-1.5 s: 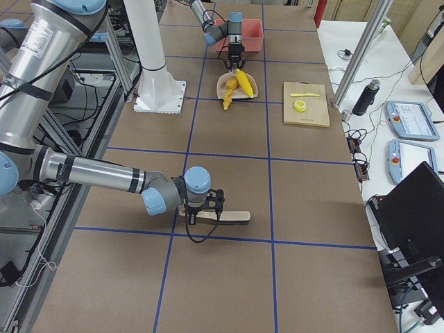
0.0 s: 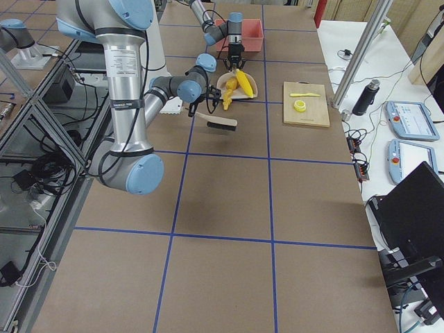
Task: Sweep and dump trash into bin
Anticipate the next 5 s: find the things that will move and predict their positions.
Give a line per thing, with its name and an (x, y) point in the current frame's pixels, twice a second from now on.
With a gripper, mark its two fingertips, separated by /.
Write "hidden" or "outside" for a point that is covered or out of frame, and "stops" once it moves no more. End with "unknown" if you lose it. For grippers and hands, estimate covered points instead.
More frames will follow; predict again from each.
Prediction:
beige hand brush with black bristles: (217, 121) (216, 114) (216, 106) (216, 101) (216, 96) (218, 91) (220, 85) (225, 79) (232, 93) (241, 111) (239, 138)
beige dustpan: (237, 85) (237, 85) (237, 85) (237, 85) (237, 85) (237, 85) (237, 85) (237, 85) (237, 83) (237, 82) (239, 74)
yellow toy corn cob: (244, 83) (244, 83) (244, 83) (244, 83) (244, 83) (244, 83) (244, 83) (244, 83) (244, 82) (244, 80) (246, 72)
yellow toy ginger root: (228, 99) (228, 99) (228, 99) (228, 99) (228, 99) (228, 97) (230, 93) (233, 91) hidden hidden hidden
robot's right gripper: (191, 114)/(190, 118) (186, 103)/(185, 107) (191, 101)/(190, 104) (193, 97)/(192, 100) (196, 91)/(195, 94) (198, 85)/(197, 88) (201, 79)/(200, 82) (205, 73)/(204, 76) (213, 72)/(212, 75) (217, 97)/(217, 101) (217, 140)/(217, 144)

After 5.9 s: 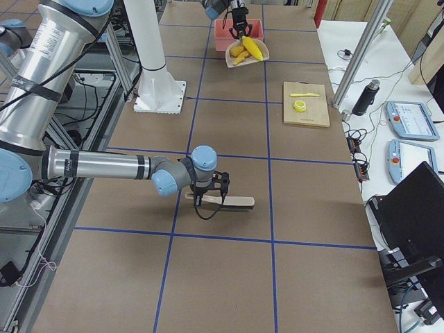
beige hand brush with black bristles: (224, 202) (220, 207) (216, 212) stops
beige dustpan: (247, 52) (242, 34) (238, 16) (239, 9) (242, 5) (245, 4) (248, 4) stops
yellow toy corn cob: (253, 48) (246, 31) (240, 14) (242, 7) (245, 2) (250, 1) hidden hidden hidden (243, 37) (243, 37)
yellow toy ginger root: (241, 58) (236, 40) (230, 23) (233, 15) (236, 9) (239, 8) (240, 8) (241, 8) (243, 7) (242, 16) (243, 32)
brown toy potato: (237, 51) (231, 34) (226, 17) (227, 10) (230, 4) (233, 3) hidden hidden hidden hidden hidden
robot's left gripper: (244, 46)/(243, 46) (241, 29)/(240, 29) (231, 14)/(231, 14) (230, 5)/(230, 5) (233, 1)/(233, 1) outside outside outside outside stops
robot's right gripper: (198, 197)/(197, 203) (195, 203)/(194, 209) (195, 203)/(194, 213) (207, 198)/(203, 219) (243, 208)/(244, 231) (260, 222)/(263, 247) (257, 228)/(260, 253) stops

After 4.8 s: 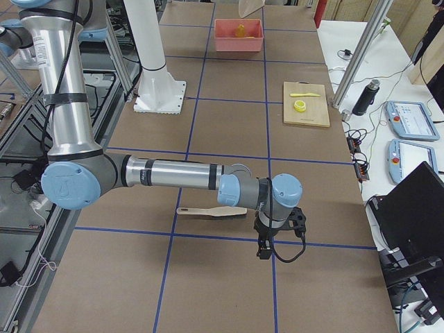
beige dustpan: (250, 4) (250, 5) (253, 8) (258, 13) (249, 33) (240, 54) (235, 65) (232, 74) (229, 80) stops
yellow toy ginger root: (240, 31) (248, 33) stops
robot's left gripper: outside outside outside (255, 6)/(255, 6) (247, 31)/(247, 31) (239, 53)/(239, 53) (229, 67)/(229, 67) (230, 72)/(230, 72) stops

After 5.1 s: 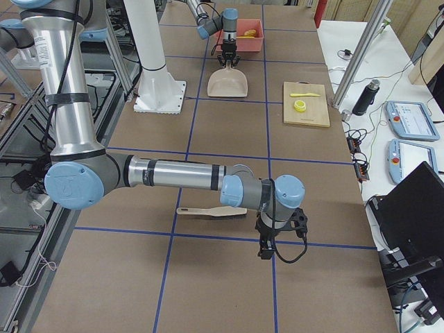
robot's left gripper: (229, 74)/(229, 74) (230, 75)/(229, 75) (231, 77)/(230, 77) (237, 75)/(226, 75) (237, 69)/(223, 70) (244, 59)/(230, 61) (261, 42)/(248, 48) (261, 27)/(252, 33) (251, 1)/(248, 7) outside outside/(244, 0)
robot's right gripper: (257, 230)/(260, 255) (257, 230)/(260, 255) (258, 230)/(261, 254) (258, 229)/(262, 254) (258, 229)/(262, 254) (261, 227)/(265, 251) (263, 225)/(267, 249) (263, 224)/(268, 248) (264, 223)/(268, 247) (264, 220)/(269, 244) (266, 218)/(271, 242)

